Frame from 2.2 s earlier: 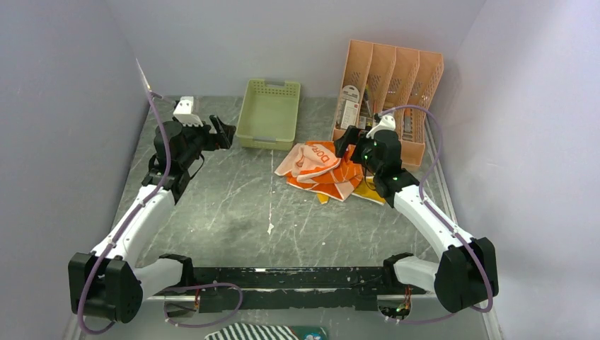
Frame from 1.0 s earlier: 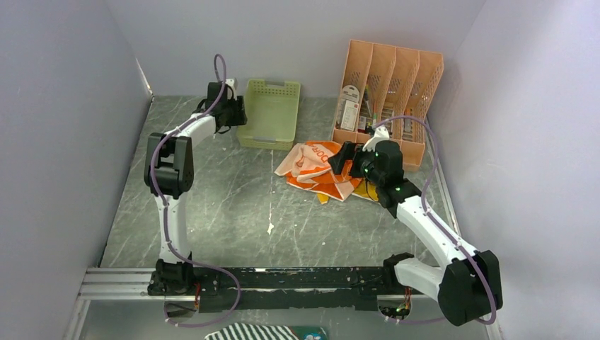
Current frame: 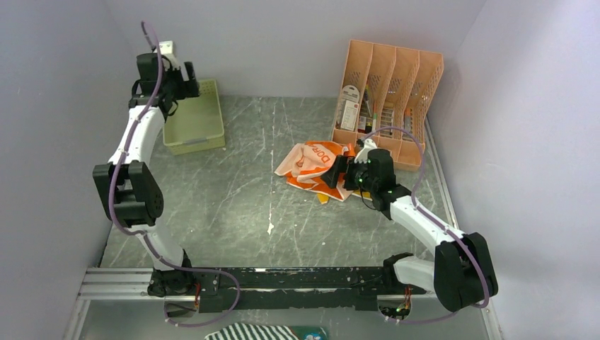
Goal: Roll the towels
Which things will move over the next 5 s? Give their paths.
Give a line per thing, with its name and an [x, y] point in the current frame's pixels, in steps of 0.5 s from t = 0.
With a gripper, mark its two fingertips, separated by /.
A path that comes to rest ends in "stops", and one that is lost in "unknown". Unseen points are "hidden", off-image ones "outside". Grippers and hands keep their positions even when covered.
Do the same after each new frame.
green plastic basket: [194, 118] [194, 118] [172, 121] [159, 124] stops
orange and white towel: [321, 169] [321, 169] [321, 169] [321, 169] [324, 171] [317, 165] [267, 130] [237, 107] [254, 116] [248, 116] [248, 116]
yellow and brown bear towel: [346, 181] [346, 181] [346, 181] [346, 181] [346, 181] [346, 181] [346, 181] [346, 181] [346, 181] [337, 179] [317, 173]
robot's left gripper: [175, 89]/[199, 86] [222, 122]/[239, 122] [203, 125]/[204, 125] [195, 115]/[209, 116] [300, 147]/[313, 161] [316, 162]/[316, 162] [211, 58]/[211, 58] [254, 76]/[259, 78] [220, 114]/[240, 111] [241, 150]/[260, 149] [282, 168]/[292, 170]
robot's right gripper: [321, 176]/[343, 176] [325, 179]/[346, 179] [327, 182]/[349, 182] [333, 175]/[357, 177] [357, 153]/[382, 158] [360, 155]/[386, 161] [349, 157]/[375, 164] [340, 171]/[364, 176] [316, 175]/[341, 172] [318, 163]/[319, 163] [294, 144]/[295, 144]

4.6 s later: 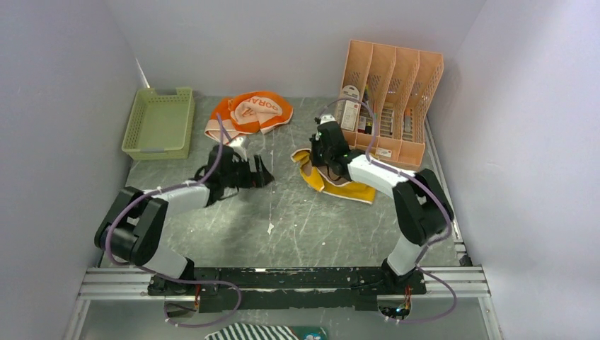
yellow and brown bear towel: [334, 178] [311, 171] [311, 171] [311, 171] [309, 168] [304, 166] [284, 174] [266, 185] [263, 188] [257, 190] [254, 191]
robot's left gripper: [254, 175]/[272, 176] [287, 170]/[294, 173] [289, 170]/[296, 178] [297, 173]/[307, 177] [299, 168]/[306, 170] [292, 150]/[292, 150] [227, 154]/[227, 154] [212, 189]/[212, 189] [188, 200]/[209, 185] [185, 182]/[213, 173] [179, 188]/[202, 177]
robot's right gripper: [310, 157]/[311, 156] [294, 144]/[295, 144] [296, 144]/[297, 144] [296, 144]/[297, 144] [297, 145]/[298, 145] [292, 143]/[313, 141] [311, 159]/[336, 155] [299, 185]/[321, 178] [298, 167]/[317, 167] [298, 162]/[301, 162] [311, 145]/[312, 145]

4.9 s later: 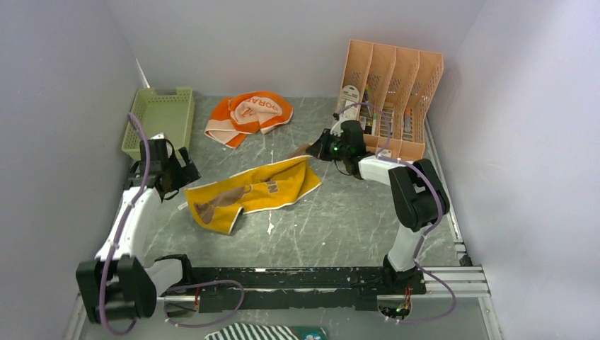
yellow and brown bear towel: [253, 192] [257, 189] [261, 186] [256, 148] [249, 157] [255, 191] [262, 208] stops
robot's left gripper: [173, 186]/[197, 174] [185, 185]/[205, 175] [198, 182]/[202, 179] [189, 148]/[189, 148] [139, 122]/[139, 122] [164, 169]/[164, 169] [173, 144]/[189, 135] [187, 179]/[203, 170] [182, 166]/[196, 161] [186, 186]/[197, 182] [186, 178]/[186, 178]
robot's right gripper: [307, 150]/[308, 150] [311, 143]/[312, 143] [313, 143]/[313, 143] [324, 128]/[325, 129] [348, 113]/[349, 113] [342, 162]/[343, 162] [316, 125]/[332, 131] [317, 175]/[335, 177] [321, 166]/[340, 167] [326, 163]/[345, 165] [326, 163]/[342, 163]

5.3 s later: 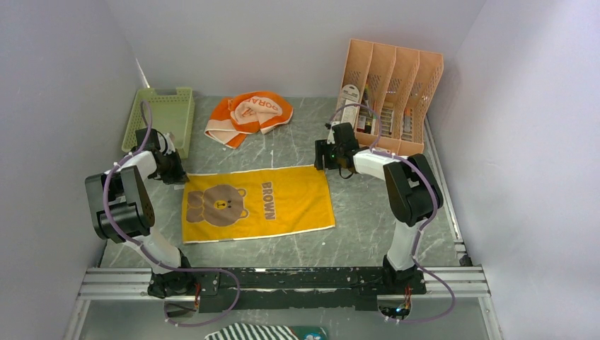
yellow and brown bear towel: [258, 205] [258, 205] [258, 205] [260, 181] [261, 167] [261, 173] [262, 179] stops
robot's left gripper: [188, 180]/[188, 180] [189, 180]/[189, 180] [189, 180]/[189, 180] [185, 144]/[186, 143] [193, 159]/[193, 159] [192, 169]/[192, 169] [188, 180]/[194, 177] [172, 179]/[190, 167] [186, 185]/[196, 178] [185, 182]/[195, 176] [191, 189]/[198, 184]
robot's right gripper: [316, 164]/[331, 163] [318, 166]/[328, 164] [319, 166]/[320, 166] [323, 126]/[324, 126] [329, 139]/[330, 139] [334, 165]/[335, 165] [335, 173]/[342, 172] [327, 159]/[342, 158] [321, 163]/[335, 161] [319, 167]/[333, 165] [319, 168]/[333, 165]

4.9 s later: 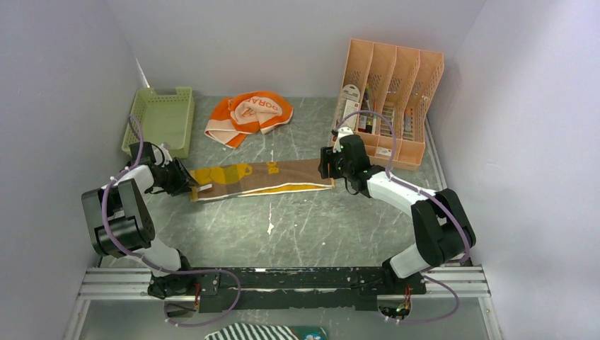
yellow and brown bear towel: [262, 179] [262, 179] [260, 179] [259, 179] [259, 179] [258, 180] [246, 181] [258, 178] [268, 178] [274, 178] [280, 178]
robot's left gripper: [191, 189]/[198, 184] [195, 188]/[197, 187] [191, 186]/[191, 186] [185, 188]/[194, 183] [186, 185]/[193, 180] [192, 184]/[192, 184] [173, 182]/[173, 182] [216, 164]/[216, 164] [279, 156]/[279, 156] [305, 166]/[305, 166] [306, 174]/[312, 172]
robot's right gripper: [319, 168]/[333, 165] [319, 169]/[333, 167] [319, 171]/[333, 168] [318, 173]/[332, 171] [318, 174]/[332, 172] [318, 175]/[332, 173] [317, 176]/[331, 174] [317, 176]/[331, 173] [322, 174]/[337, 172] [329, 175]/[344, 174] [330, 177]/[346, 176]

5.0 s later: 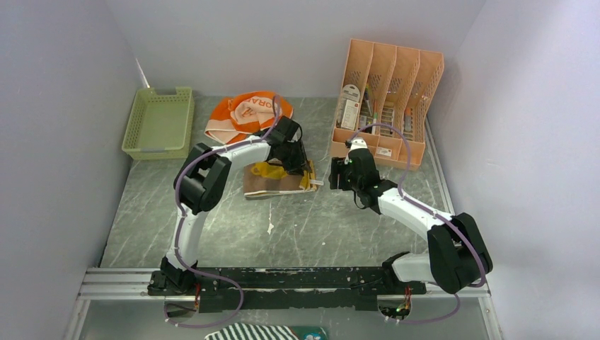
yellow and brown bear towel: [280, 178] [280, 178] [280, 178] [279, 178] [278, 178] [278, 180] [276, 185] [279, 191] [285, 196] stops
robot's left gripper: [305, 174]/[313, 172] [277, 140]/[288, 134] [246, 164]/[252, 160] [251, 167]/[258, 164] [232, 167]/[247, 162] [244, 178]/[254, 175] [251, 191]/[254, 190] [280, 221]/[282, 219] [277, 227]/[283, 223] [238, 213]/[257, 203] [222, 213]/[242, 205]
robot's right gripper: [330, 177]/[346, 176] [314, 166]/[327, 163] [284, 166]/[290, 164] [315, 162]/[321, 162] [295, 161]/[309, 157] [303, 187]/[317, 183] [305, 187]/[319, 183] [304, 188]/[318, 183] [299, 194]/[319, 182] [277, 237]/[288, 211] [257, 227]/[266, 207]

